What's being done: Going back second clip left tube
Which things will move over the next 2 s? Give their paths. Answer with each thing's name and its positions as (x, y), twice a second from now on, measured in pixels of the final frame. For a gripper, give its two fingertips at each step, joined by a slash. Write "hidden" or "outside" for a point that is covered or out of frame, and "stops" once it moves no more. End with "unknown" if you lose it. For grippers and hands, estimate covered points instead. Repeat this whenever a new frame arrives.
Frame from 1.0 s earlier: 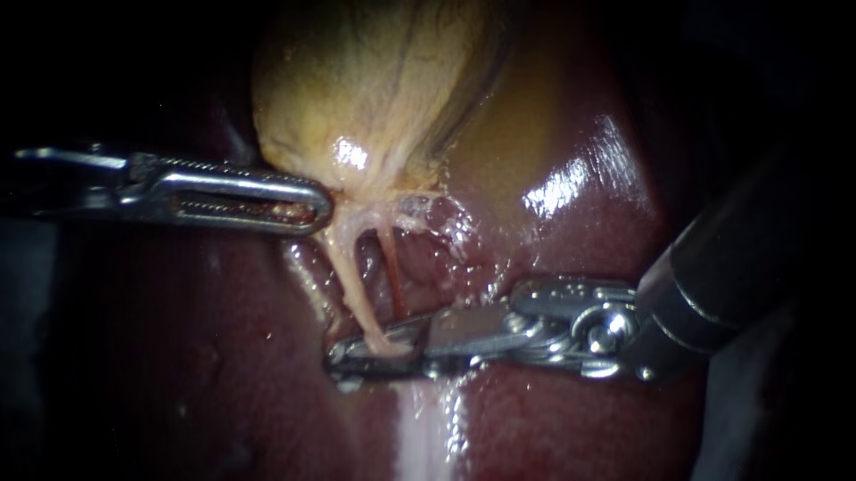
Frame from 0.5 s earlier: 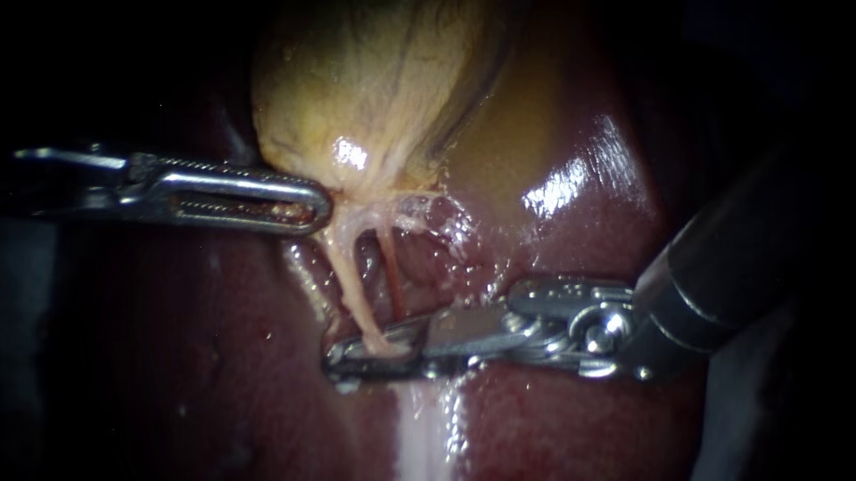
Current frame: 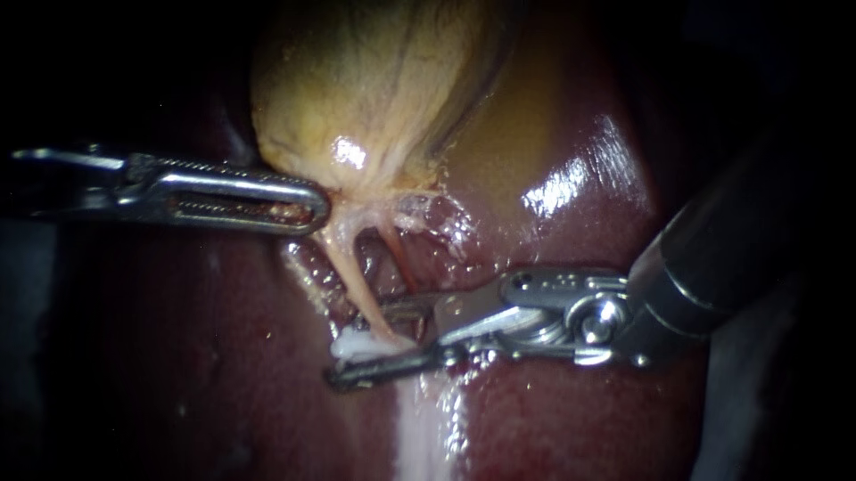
left gripper: (328, 204)/(325, 212) (325, 204)/(322, 212) (325, 204)/(323, 212) (334, 204)/(332, 212) (374, 200)/(372, 208)
right gripper: (350, 318)/(329, 381) (384, 307)/(370, 382) (462, 269)/(457, 355) (513, 228)/(516, 314) (513, 228)/(516, 314)

